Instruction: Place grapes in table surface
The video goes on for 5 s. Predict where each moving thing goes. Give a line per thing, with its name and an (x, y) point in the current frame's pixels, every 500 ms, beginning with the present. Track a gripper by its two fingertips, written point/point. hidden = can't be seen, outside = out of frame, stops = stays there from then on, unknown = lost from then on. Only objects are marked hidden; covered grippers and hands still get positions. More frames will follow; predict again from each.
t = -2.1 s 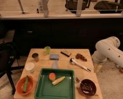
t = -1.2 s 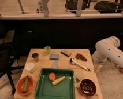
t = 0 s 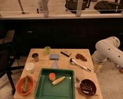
robot's right gripper: (95, 72)/(92, 58) (95, 72)/(92, 58) (91, 68)/(90, 55) (88, 67)/(88, 55) (88, 66)/(88, 54) (88, 66)/(88, 54) (90, 65)/(89, 53) (88, 64)/(87, 53) (85, 63)/(85, 53) (84, 63)/(84, 53) (84, 63)/(85, 53)

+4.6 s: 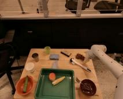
bunch of dark red grapes: (81, 57) (81, 57) (80, 57) (80, 56) (80, 56) (78, 54) (75, 54) (73, 54) (69, 55) (65, 57) (63, 58)
robot's right gripper: (84, 63)/(84, 53) (84, 62)/(85, 54) (84, 60)/(85, 57) (84, 59)/(84, 58) (84, 55)/(84, 55) (81, 52)/(81, 52) (79, 51)/(79, 50) (77, 51)/(77, 50) (71, 52)/(71, 52) (68, 55)/(67, 54) (65, 55)/(65, 55)

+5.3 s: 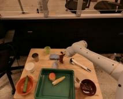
bunch of dark red grapes: (62, 58) (65, 60) (65, 60) (65, 60) (65, 60) (65, 60) (66, 62) (67, 63) stops
robot's right gripper: (64, 55)/(64, 54) (69, 58)/(69, 56) (69, 58)/(69, 57) (69, 58)/(68, 57) (69, 59)/(68, 56) (70, 62)/(68, 53) (70, 63)/(67, 52) stops

